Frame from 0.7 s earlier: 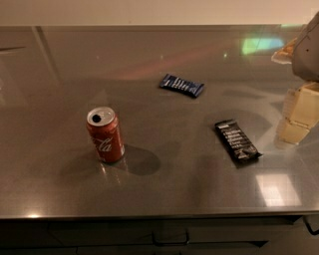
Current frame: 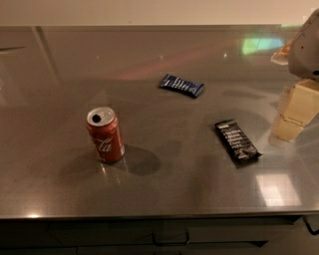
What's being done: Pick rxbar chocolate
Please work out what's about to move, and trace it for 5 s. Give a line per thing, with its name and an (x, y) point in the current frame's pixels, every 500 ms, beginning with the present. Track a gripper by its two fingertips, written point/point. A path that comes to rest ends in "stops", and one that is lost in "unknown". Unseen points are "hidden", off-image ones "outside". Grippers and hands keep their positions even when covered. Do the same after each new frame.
robot gripper: (277, 142)/(273, 60) (253, 141)/(277, 63) (233, 141)/(279, 73) (218, 141)/(278, 87) (208, 143)/(273, 104) (203, 145)/(266, 122) (205, 147)/(262, 133) (215, 149)/(256, 139) (226, 149)/(252, 140) (229, 149)/(250, 141) (228, 146)/(248, 138)

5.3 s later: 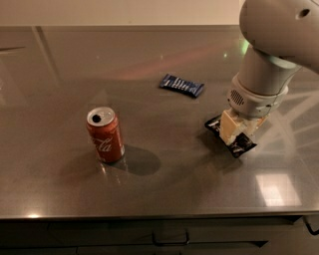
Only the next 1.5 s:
black chocolate RXBAR: (231, 135) (229, 121) (230, 104) (230, 93)
robot gripper: (227, 142)/(247, 134) (227, 128)/(246, 119) (227, 112)/(247, 103) (227, 101)/(248, 92)

